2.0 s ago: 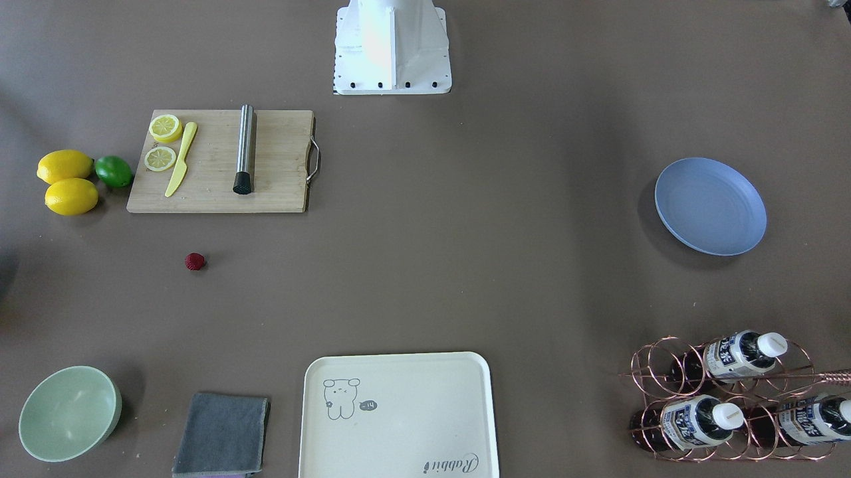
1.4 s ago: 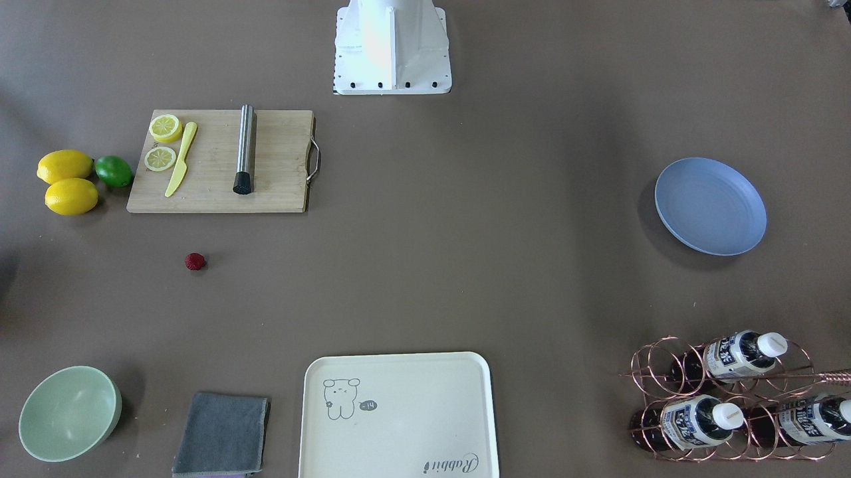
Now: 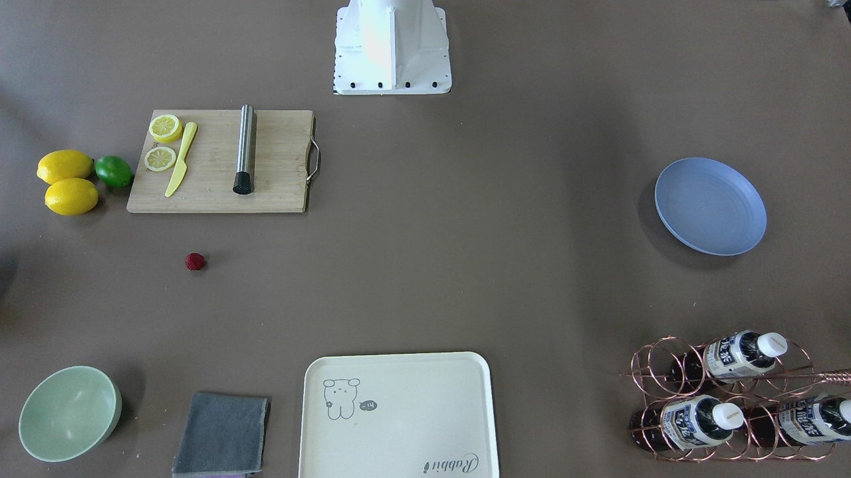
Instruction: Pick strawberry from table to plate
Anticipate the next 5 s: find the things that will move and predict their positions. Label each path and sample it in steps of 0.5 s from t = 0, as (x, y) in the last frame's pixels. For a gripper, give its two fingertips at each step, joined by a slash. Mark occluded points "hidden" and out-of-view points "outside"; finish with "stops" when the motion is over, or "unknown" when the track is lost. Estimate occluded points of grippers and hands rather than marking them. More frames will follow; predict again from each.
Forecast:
blue plate: (710, 206) (710, 206) (710, 206) (710, 206) (710, 206) (710, 206) (710, 206) (704, 205) (691, 204) (679, 203) (629, 209)
robot's left gripper: outside outside outside outside outside/(850, 223) (834, 258)/(787, 245) (801, 239)/(760, 224) (780, 223)/(754, 212) (765, 220)/(753, 215) (751, 219)/(748, 218) (694, 224)/(692, 223)

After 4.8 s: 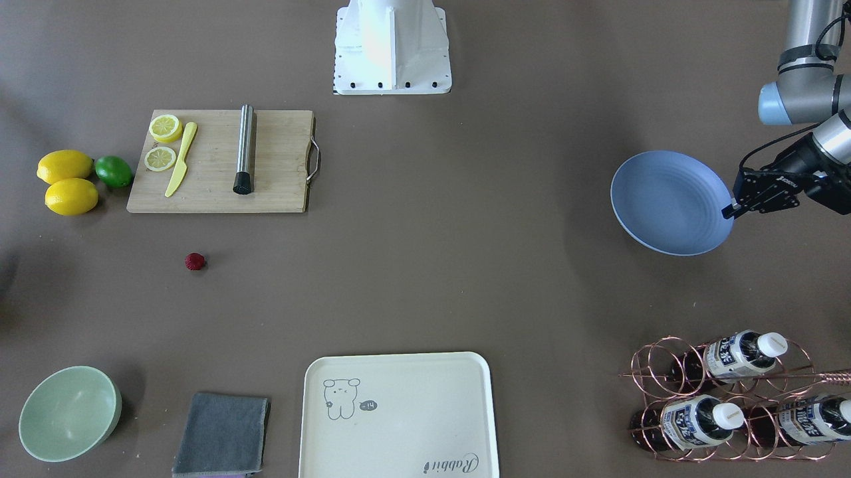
blue plate: (672, 202) (567, 221) (462, 239) (427, 238) (408, 240) (399, 242) stops
robot's left gripper: (724, 217)/(722, 217) (627, 241)/(626, 240) (519, 246)/(517, 245) (461, 236)/(459, 236) (457, 241)/(455, 241) (465, 243)/(447, 239) (540, 233)/(494, 223) (710, 226)/(655, 211) outside/(829, 207) outside outside
robot's right gripper: outside outside outside outside outside outside outside (51, 244)/outside (143, 256)/(86, 254) (195, 271)/(146, 269) (215, 268)/(172, 265)

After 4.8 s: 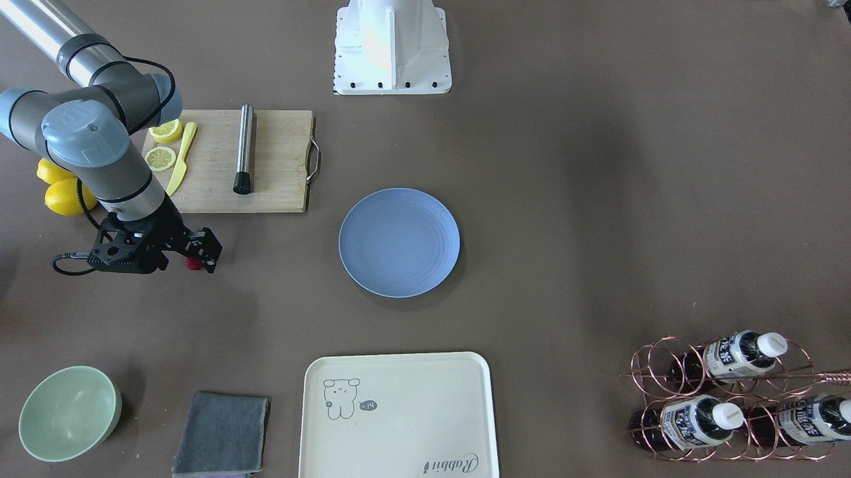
red strawberry: (195, 262) (195, 262) (195, 262) (220, 257) (291, 246) (359, 238) (391, 236) stops
robot's right gripper: (211, 269)/(166, 267) (214, 267)/(173, 264) (210, 269)/(179, 266) (219, 263)/(203, 262) (299, 252)/(284, 249) (381, 249)/(367, 245) (402, 243)/(388, 239) (403, 241)/(389, 237) (405, 245)/(386, 240) (412, 249)/(369, 238) (346, 251)/(296, 237)

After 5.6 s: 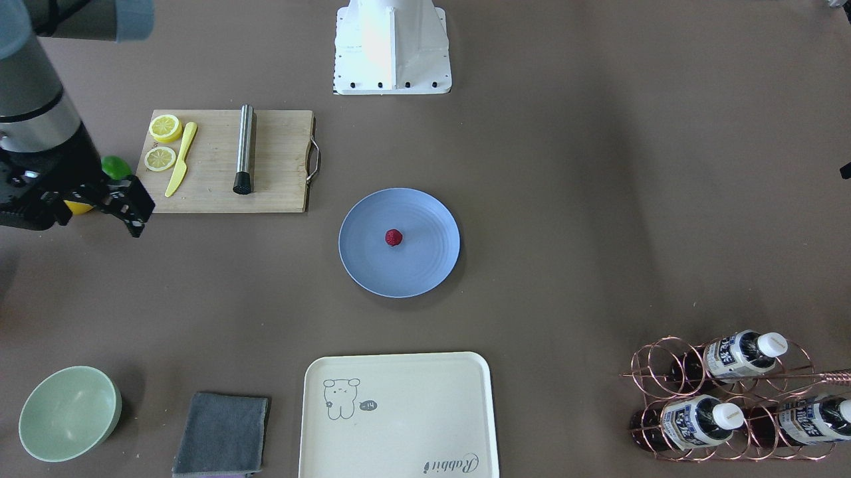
robot's left gripper: outside/(845, 175) outside outside outside outside outside outside outside outside stops
robot's right gripper: (136, 231)/(69, 220) outside outside outside outside outside outside stops

